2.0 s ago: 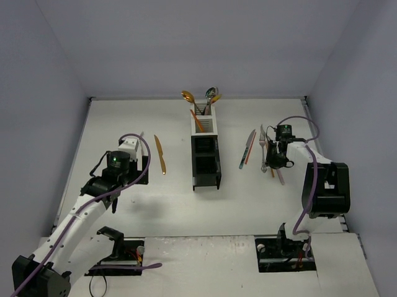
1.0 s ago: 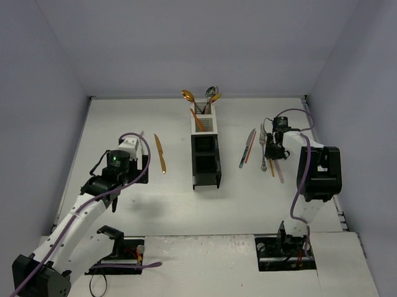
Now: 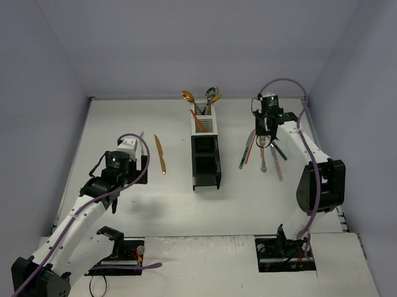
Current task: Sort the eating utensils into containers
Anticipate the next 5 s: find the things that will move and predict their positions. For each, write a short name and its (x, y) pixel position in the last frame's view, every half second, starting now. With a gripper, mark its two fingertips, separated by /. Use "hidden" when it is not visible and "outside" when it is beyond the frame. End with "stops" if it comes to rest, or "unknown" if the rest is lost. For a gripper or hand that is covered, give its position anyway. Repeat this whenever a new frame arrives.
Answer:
orange chopstick: (261, 137) (220, 103) (206, 113) (197, 119) stops
red chopstick: (251, 148) (251, 148) (251, 148) (251, 148) (251, 148) (251, 148) (251, 148) (251, 148) (252, 149) (254, 150) (249, 128)
robot's right gripper: (259, 132)/(259, 132) (214, 98)/(214, 98) (198, 104)/(198, 104) (200, 119)/(205, 116) (234, 114)/(244, 115) (249, 145)/(257, 147) (254, 151)/(256, 152) (252, 144)/(255, 145) (252, 147)/(254, 147) (255, 154)/(255, 154) (254, 124)/(254, 124)

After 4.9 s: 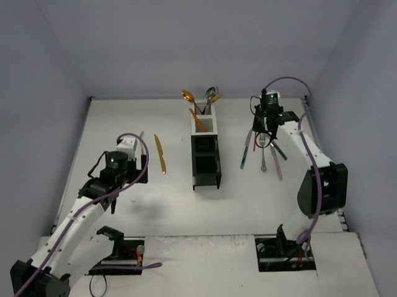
red chopstick: (256, 132) (223, 111) (200, 102) (196, 114) (197, 119) stops
pink-handled fork: (143, 152) (143, 152) (143, 152) (143, 152) (143, 152) (143, 152) (143, 152) (141, 152) (145, 143) (165, 105) (202, 99)
robot's left gripper: (124, 169)/(145, 171) (124, 169)/(145, 171) (123, 169)/(144, 170) (123, 169)/(144, 171) (123, 170)/(144, 171) (128, 163)/(148, 162) (133, 150)/(148, 149) (139, 150)/(142, 150) (140, 143)/(140, 143) (165, 99)/(165, 99) (207, 99)/(208, 99)
robot's right gripper: (255, 129)/(255, 129) (215, 95)/(215, 95) (197, 103)/(197, 103) (197, 119)/(197, 118) (201, 126)/(205, 122) (232, 113)/(246, 108) (258, 131)/(281, 131) (260, 141)/(283, 141) (261, 143)/(285, 143) (263, 142)/(288, 142) (262, 145)/(288, 144)

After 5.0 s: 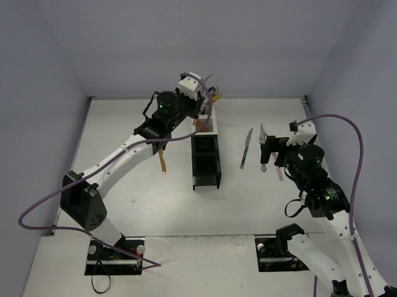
pink-handled fork: (202, 99) (210, 119) (213, 132) (214, 136) stops
iridescent fork: hidden (118, 157) (118, 157) (118, 157) (118, 157) (118, 157) (118, 157) (118, 157) (139, 141) (173, 113) (206, 115)
robot's left gripper: (203, 97)/(203, 98) (219, 112)/(219, 112) (215, 132)/(215, 133) (208, 130)/(213, 135) (170, 117)/(182, 122) (121, 139)/(133, 142) (115, 154)/(124, 156) (120, 152)/(124, 153) (125, 154)/(125, 154) (155, 103)/(155, 103) (212, 112)/(212, 112)
robot's right gripper: (262, 145)/(287, 143) (266, 148)/(292, 146) (267, 149)/(293, 147) (267, 150)/(293, 147) (264, 151)/(289, 148) (258, 154)/(282, 149) (255, 155)/(279, 149) (254, 155)/(278, 149) (254, 155)/(278, 149) (257, 154)/(281, 149) (260, 152)/(285, 148)

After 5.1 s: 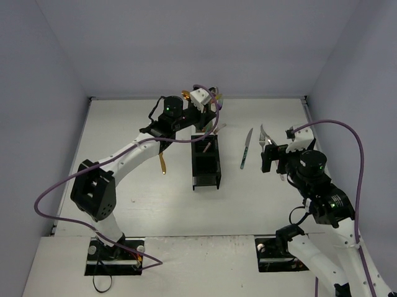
iridescent fork: (213, 119) (212, 131) (213, 135) stops
ornate silver fork: (263, 152) (263, 152) (263, 152) (263, 152) (263, 152) (263, 152) (262, 151) (261, 148) (262, 114) (221, 116) (198, 123)
robot's left gripper: (215, 114)/(215, 114) (213, 128)/(213, 128) (207, 127)/(211, 132) (166, 123)/(182, 128) (137, 166)/(153, 167) (136, 167)/(152, 167) (135, 166)/(152, 167) (135, 166)/(152, 167) (135, 164)/(151, 164) (132, 162)/(149, 164) (129, 163)/(146, 164)
robot's right gripper: (262, 152)/(287, 148) (263, 152)/(288, 148) (263, 153)/(288, 149) (261, 143)/(283, 144) (262, 145)/(274, 147) (260, 152)/(269, 154) (261, 149)/(262, 149) (261, 144)/(261, 144) (260, 109)/(260, 109) (218, 110)/(218, 110) (194, 119)/(194, 119)

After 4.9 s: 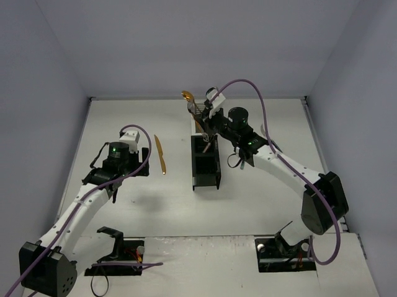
ornate silver fork: (198, 121) (197, 133) (197, 142) stops
green-handled fork: (274, 143) (274, 143) (274, 143) (274, 143) (274, 143) (274, 143) (271, 140) (264, 126) (251, 102) (228, 110) (204, 118)
pink-handled knife: (276, 159) (276, 159) (276, 159) (276, 159) (276, 159) (276, 159) (276, 158) (263, 144) (231, 118) hidden hidden
robot's right gripper: (196, 117)/(196, 117) (194, 133)/(194, 133) (201, 134)/(204, 131) (256, 115)/(268, 113) (265, 131)/(275, 130) (262, 137)/(269, 135) (264, 137)/(264, 137) (258, 119)/(258, 119) (250, 102)/(250, 102) (221, 114)/(221, 114) (198, 112)/(198, 112)

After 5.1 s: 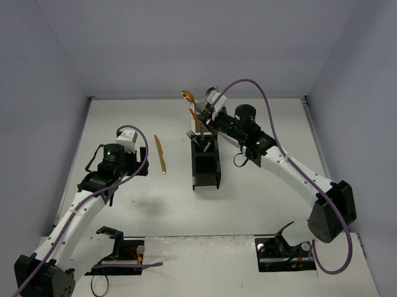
green-handled fork: (201, 119) (201, 135) (197, 140) stops
green-handled knife: (240, 147) hidden (240, 147) (240, 147) (240, 147) (242, 148) (245, 155) (246, 158) (247, 158) (251, 136) (222, 121)
robot's left gripper: (130, 161)/(147, 163) (128, 166)/(145, 167) (129, 167)/(145, 169) (129, 170)/(146, 172) stops
robot's right gripper: (198, 116)/(198, 116) (200, 133)/(201, 131) (233, 119)/(244, 112) (249, 139)/(259, 137) (246, 149)/(254, 147) (247, 153)/(250, 152) (247, 165)/(248, 165) (244, 160)/(250, 159) (246, 157)/(247, 157) (250, 137)/(251, 137) (222, 121)/(223, 120)

